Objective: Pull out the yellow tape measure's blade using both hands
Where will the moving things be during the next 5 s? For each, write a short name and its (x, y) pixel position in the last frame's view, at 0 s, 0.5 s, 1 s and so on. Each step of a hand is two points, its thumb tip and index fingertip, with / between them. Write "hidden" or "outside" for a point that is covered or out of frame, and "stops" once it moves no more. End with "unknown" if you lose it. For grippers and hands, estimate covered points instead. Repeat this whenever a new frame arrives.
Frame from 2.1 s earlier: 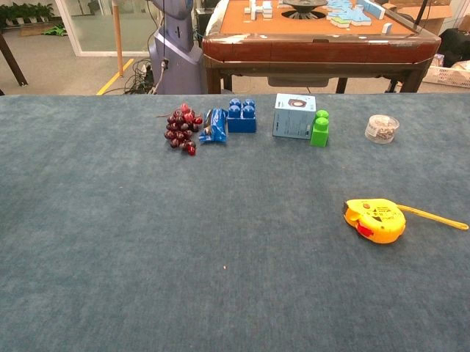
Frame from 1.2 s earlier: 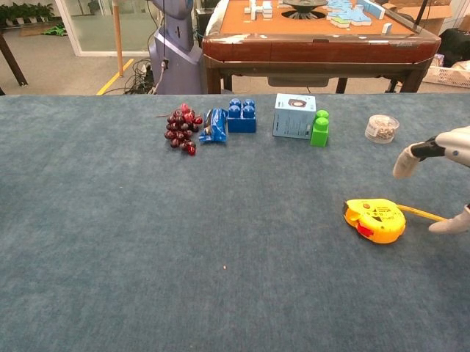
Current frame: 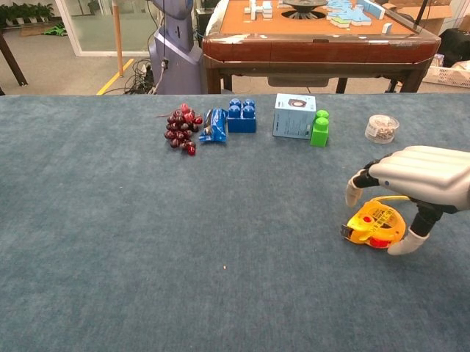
yellow tape measure: (375, 224) (375, 224) (362, 222) (345, 218) (384, 210) (423, 213) (446, 224) (452, 227) (439, 221) (414, 210) (395, 206)
right hand: (390, 251)/(350, 203) (382, 247)/(347, 208) (369, 241)/(342, 207) (354, 231)/(331, 197) (405, 220)/(385, 188) (443, 224)/(421, 191) (468, 226)/(447, 173) outside outside (416, 230)/(378, 161) (380, 213)/(347, 143)

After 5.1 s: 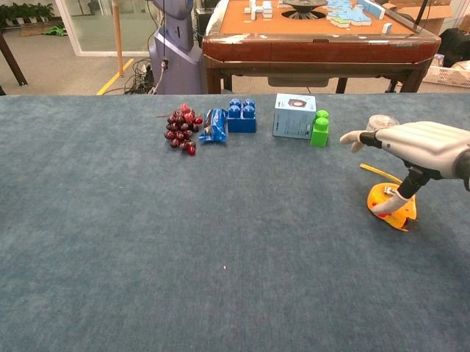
yellow tape measure: (392, 205) (392, 205) (384, 202) (377, 200) (376, 199) (372, 198) (364, 195) (332, 180) (269, 151) (215, 146) (193, 144)
left hand: outside outside outside outside outside outside outside outside (70, 156)/(86, 78) (123, 138)/(123, 72) (141, 143)/(138, 77)
right hand: (374, 210)/(342, 140) (443, 205)/(400, 135) (400, 214)/(362, 146) (385, 213)/(354, 157) (390, 213)/(364, 173) (382, 214)/(356, 176) (371, 212)/(348, 176) (337, 197)/(319, 162) (274, 168)/(260, 131) (218, 164)/(209, 126) (194, 161)/(192, 123)

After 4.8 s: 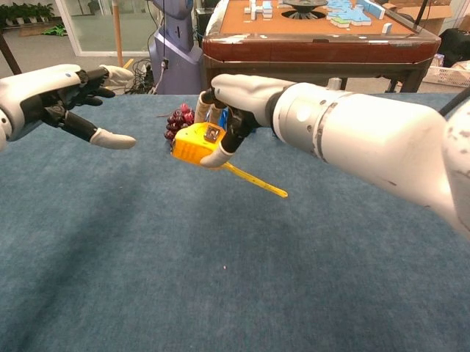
yellow tape measure: (200, 144) (186, 144) (179, 145) (177, 147) (177, 147) (178, 146) (181, 144) (183, 140) (186, 139) (193, 142) (219, 149)
left hand: (134, 142)/(132, 76) (150, 144)/(144, 79) (157, 147)/(150, 83) (157, 146)/(147, 83) (153, 145)/(142, 81) (140, 131)/(133, 79) (134, 126)/(136, 105) (133, 127)/(131, 122) (128, 124)/(125, 121) (114, 118)/(111, 114) (81, 107)/(79, 104)
right hand: (202, 162)/(198, 123) (185, 161)/(185, 123) (177, 163)/(179, 125) (176, 165)/(178, 127) (177, 164)/(179, 126) (179, 163)/(181, 125) (181, 160)/(183, 123) (183, 155)/(186, 120) (186, 154)/(189, 119) (194, 157)/(196, 122) (223, 166)/(219, 129)

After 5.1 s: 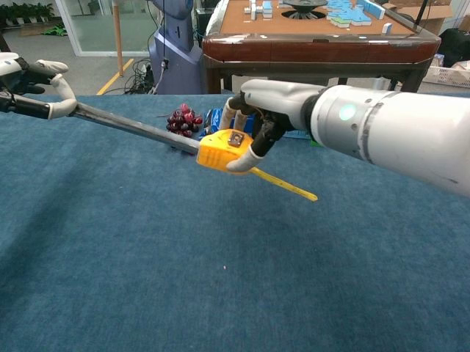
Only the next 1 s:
yellow tape measure: (225, 150) (280, 161) (314, 164)
left hand: (75, 105)/(73, 102) (44, 98)/(41, 94) (31, 95)/(28, 92)
right hand: (228, 167)/(223, 131) (284, 177)/(272, 140) (320, 182)/(305, 142)

